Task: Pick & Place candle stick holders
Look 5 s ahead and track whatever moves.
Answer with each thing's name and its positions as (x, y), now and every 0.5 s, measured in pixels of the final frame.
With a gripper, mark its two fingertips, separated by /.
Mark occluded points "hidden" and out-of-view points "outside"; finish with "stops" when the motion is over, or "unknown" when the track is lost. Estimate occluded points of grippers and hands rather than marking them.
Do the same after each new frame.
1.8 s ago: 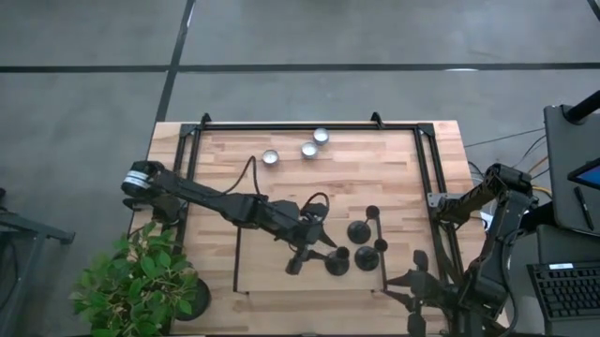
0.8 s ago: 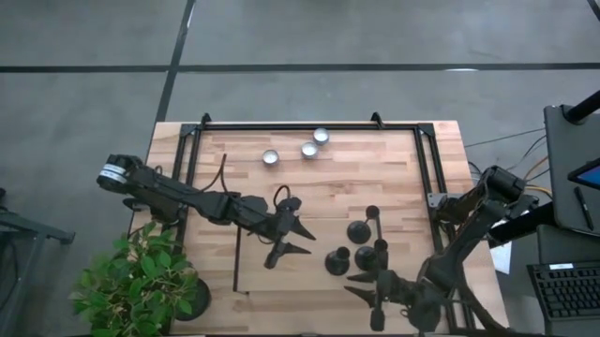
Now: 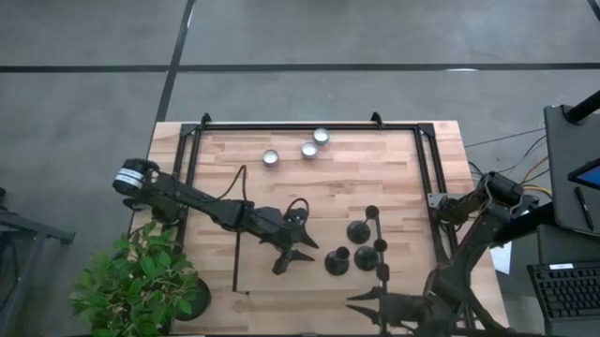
robot's left gripper: (318, 249)/(315, 261) (328, 258)/(326, 266) (335, 261)/(333, 267) (328, 255)/(327, 260) (305, 206)/(304, 213) (303, 202)/(303, 208) (302, 200)/(302, 206) stops
robot's right gripper: (346, 304)/(346, 300) (351, 313)/(350, 309) (351, 313)/(350, 309) (354, 317)/(353, 313) (380, 305)/(380, 305) (397, 266)/(397, 266) (406, 229)/(406, 229) (411, 211)/(411, 211) (429, 190)/(429, 190) (467, 218)/(467, 218) (432, 200)/(432, 200)

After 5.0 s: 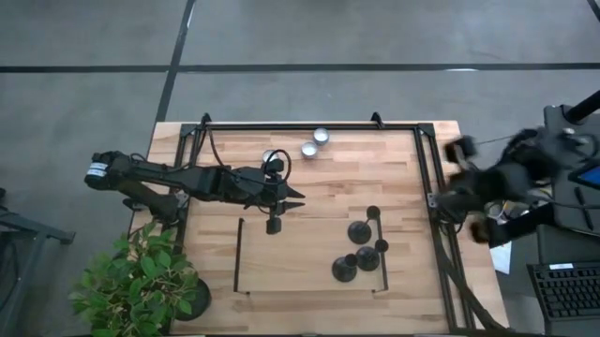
robot's left gripper: (304, 196)/(304, 202) (304, 196)/(304, 202) (303, 198)/(303, 204) (301, 194)/(302, 200) (297, 166)/(298, 171) (278, 144)/(281, 148) (274, 151)/(280, 158) (271, 158)/(276, 165) (270, 159)/(275, 166) (272, 161)/(273, 164) (274, 161)/(275, 161)
robot's right gripper: (432, 200)/(432, 200) (381, 163)/(381, 163) (388, 178)/(388, 178) (387, 186)/(387, 185) (381, 195)/(381, 195) (377, 197)/(377, 197) stops

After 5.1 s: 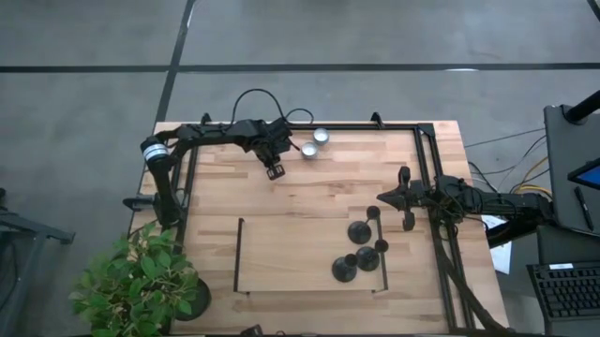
white candle in silver tin: hidden hidden (279, 171) (280, 187) hidden hidden hidden hidden hidden hidden (253, 279)
robot's left gripper: (276, 160)/(276, 160) (279, 166)/(279, 166) (280, 178)/(280, 178) (281, 207)/(281, 207) (271, 245)/(271, 245) (253, 282)/(253, 282) (256, 289)/(256, 289) (257, 286)/(257, 290) (270, 254)/(272, 262) (293, 195)/(293, 202) (305, 150)/(306, 157)

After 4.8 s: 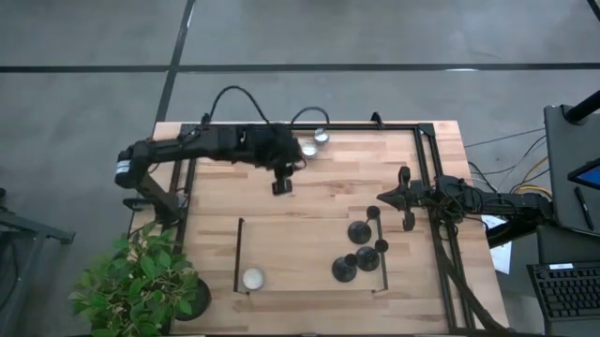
white candle in silver tin: (309, 150) hidden hidden (309, 150) (309, 150) (309, 150) (308, 149) (293, 161) (276, 196) hidden hidden
robot's left gripper: (298, 161)/(299, 168) (306, 146)/(307, 153) (312, 154)/(313, 159) (307, 150)/(308, 156) (306, 153)/(306, 159) (306, 154)/(306, 160) (305, 156)/(305, 156) (296, 161)/(296, 161) (277, 201)/(277, 201) (266, 244)/(266, 244) (257, 255)/(257, 255)

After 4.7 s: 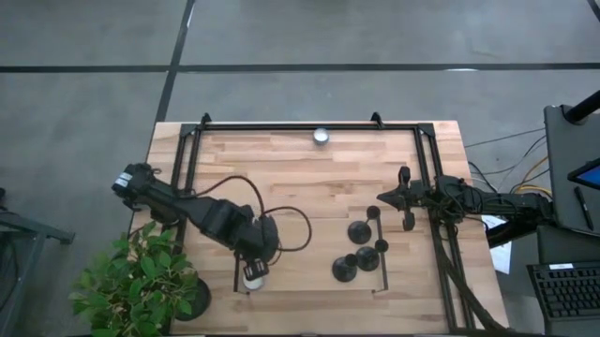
robot's left gripper: (261, 250)/(261, 250) (259, 259)/(259, 259) (258, 261)/(258, 261) (257, 259)/(258, 262) (268, 236)/(270, 242) (288, 167)/(291, 171) (306, 133)/(309, 135) (314, 128)/(319, 130) (312, 133)/(317, 135) stops

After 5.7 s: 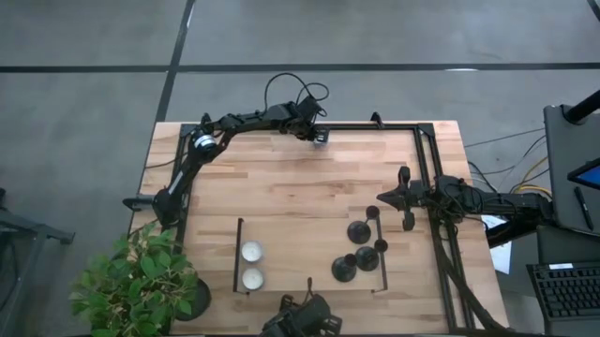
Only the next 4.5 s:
white candle in silver tin: (320, 139) (315, 147) (300, 167) (277, 195) (266, 216) (257, 227) hidden hidden (252, 227) (252, 227)
robot's left gripper: (313, 136)/(314, 136) (314, 142)/(314, 142) (295, 154)/(295, 154) (270, 183)/(270, 183) (261, 207)/(261, 207) (257, 212)/(257, 212) (250, 220)/(250, 220) (250, 221)/(251, 223) (250, 220)/(252, 224) (266, 208)/(267, 211)

